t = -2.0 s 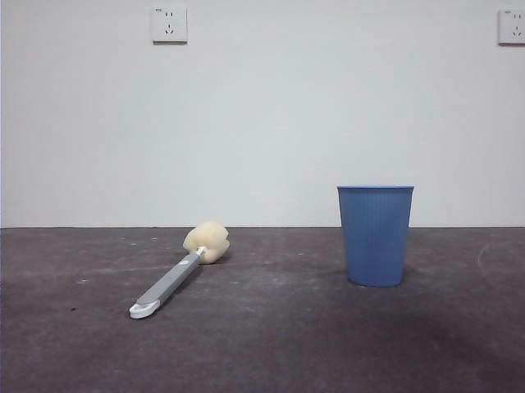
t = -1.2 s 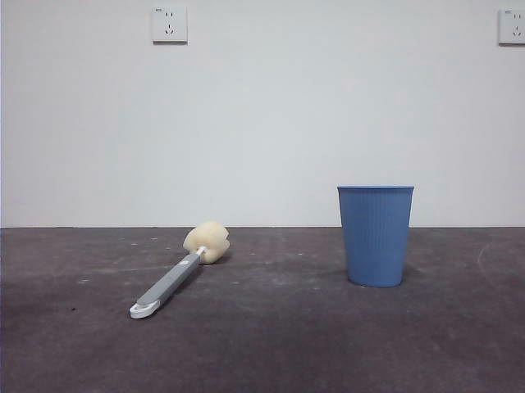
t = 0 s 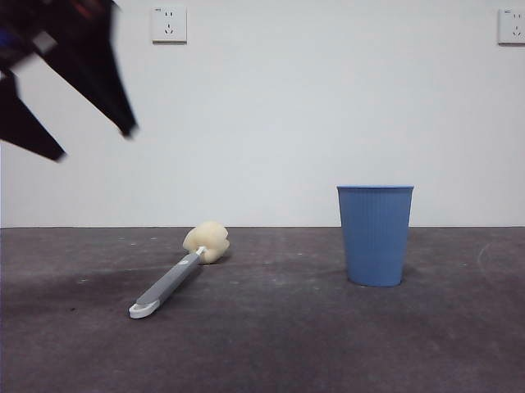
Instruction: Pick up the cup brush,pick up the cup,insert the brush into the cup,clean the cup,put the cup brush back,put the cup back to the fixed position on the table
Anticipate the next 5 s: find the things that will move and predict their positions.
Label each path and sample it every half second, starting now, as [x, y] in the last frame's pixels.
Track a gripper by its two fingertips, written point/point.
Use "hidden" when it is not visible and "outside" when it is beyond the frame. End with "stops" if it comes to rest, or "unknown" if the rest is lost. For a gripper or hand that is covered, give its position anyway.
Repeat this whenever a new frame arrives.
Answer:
sponge cup brush with grey handle: [181, 268] [181, 268] [182, 267] [196, 239] [155, 119] [126, 71] [121, 70] [121, 70] [119, 72] [118, 86] [140, 120]
blue ribbed plastic cup: [375, 234] [375, 234] [375, 234] [375, 234] [375, 234] [375, 234] [375, 234] [374, 234] [375, 225] [392, 196] [430, 179]
left gripper: [61, 157]/[130, 133] [130, 255]/[206, 260] [131, 288]/[199, 299] [152, 256]/[180, 267] [104, 133]/[118, 138] [57, 87]/[71, 88] [47, 85]/[61, 86] [47, 85]/[61, 86] [43, 87]/[56, 88] [25, 99]/[34, 102] [13, 129]/[22, 132]
right gripper: outside outside outside outside [436, 76]/[508, 138] [376, 197]/[458, 216] [343, 238]/[418, 244] [336, 235]/[396, 241] [338, 227]/[391, 230] [357, 210]/[405, 207] [413, 219]/[429, 207]

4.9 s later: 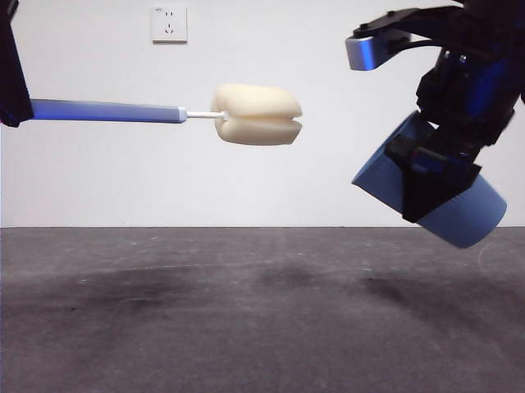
sponge cup brush with grey handle: [131, 112] [173, 149] [211, 162] [213, 176] [168, 168] [237, 184] [193, 185] [112, 134] [107, 204] [169, 266] [172, 273]
blue ribbed plastic cup: [430, 181] [432, 171] [393, 187] [374, 196] [381, 193] [372, 190] [371, 188] [397, 167] [425, 33] [422, 20] [420, 37]
left gripper: [7, 121]/[15, 124] [41, 158]/[50, 161] [108, 163]/[116, 165] [107, 172]/[115, 174] [4, 151]/[13, 154] [155, 190]/[162, 192] [94, 192]/[103, 193] outside [71, 224]/[82, 229] [135, 292]/[156, 297] [142, 295]/[181, 296]
right gripper: [409, 219]/[426, 208] [432, 220]/[439, 204] [403, 241]/[401, 220] [389, 253]/[381, 228] [395, 249]/[386, 225] [387, 246]/[379, 223] [383, 245]/[377, 222] [390, 215]/[401, 201] [375, 32]/[454, 32] [370, 12]/[452, 22] [368, 31]/[450, 41]

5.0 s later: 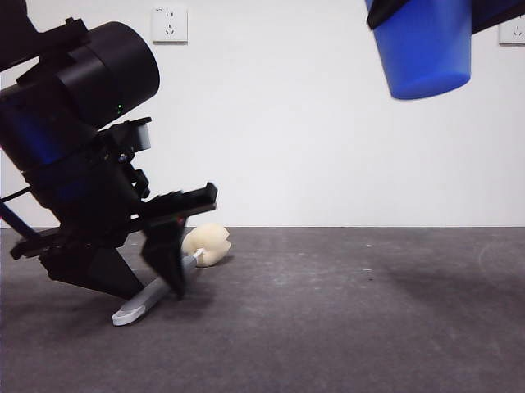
blue ribbed plastic cup: [422, 33] [380, 145] [373, 209] [367, 234] [375, 234] stops
left gripper: [143, 296]/[181, 297] [125, 272]/[184, 260] [121, 234]/[177, 218] [119, 219]/[175, 203] [119, 220]/[174, 203] [117, 222]/[172, 206] [124, 205]/[175, 178] [113, 85]/[122, 75] [106, 88]/[114, 79] outside outside
right gripper: [369, 25]/[452, 36] [336, 151]/[400, 156] [334, 213]/[389, 216] [331, 237]/[383, 239] [327, 226]/[401, 229] [347, 198]/[418, 204] [418, 104]/[505, 154] [475, 62]/[523, 119] stops

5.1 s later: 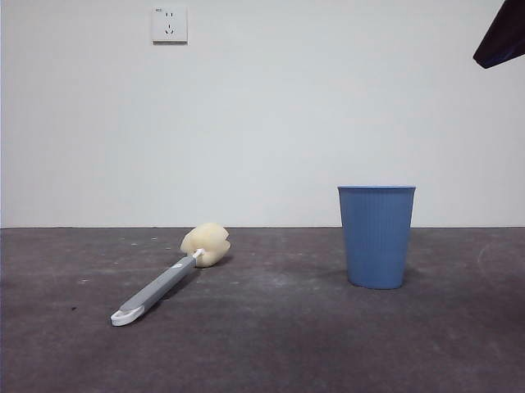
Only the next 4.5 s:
right gripper: [477, 61]/[523, 119] [477, 61]/[523, 119] [477, 61]/[523, 119] [477, 61]/[523, 119] [487, 56]/[523, 114] [514, 30]/[523, 88] outside outside outside outside

